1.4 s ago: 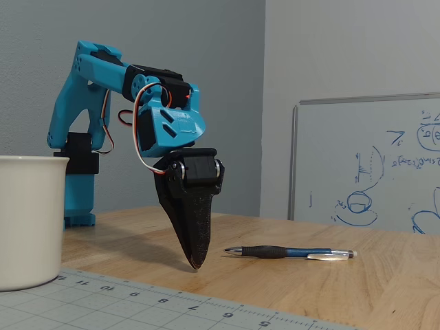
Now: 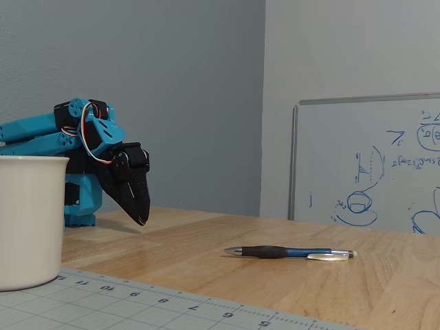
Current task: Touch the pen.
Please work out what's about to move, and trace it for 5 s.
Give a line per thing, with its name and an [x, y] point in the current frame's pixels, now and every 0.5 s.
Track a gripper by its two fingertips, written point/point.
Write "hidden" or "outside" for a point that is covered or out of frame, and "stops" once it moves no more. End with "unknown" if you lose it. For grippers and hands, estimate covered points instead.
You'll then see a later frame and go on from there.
robot gripper: [142, 225]/[145, 222] [172, 187]/[174, 183] [235, 153]/[238, 148] [269, 168]/[272, 164] [283, 140]/[285, 135] [307, 91]/[307, 87] outside [317, 47]/[316, 41] [284, 171]/[287, 166] [252, 223]/[256, 219] [260, 231]/[263, 227]

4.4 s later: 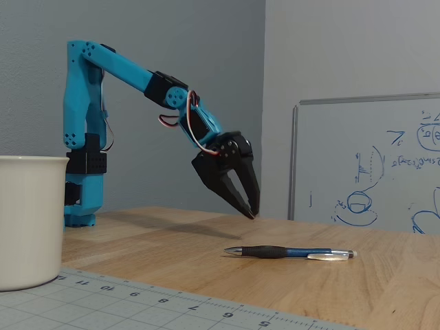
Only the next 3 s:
robot gripper: [252, 219]/[256, 214] [252, 242]/[256, 238] [289, 186]/[292, 181] [283, 217]/[287, 212] [278, 238]/[281, 234] [275, 245]/[278, 241] [273, 247]/[277, 243]

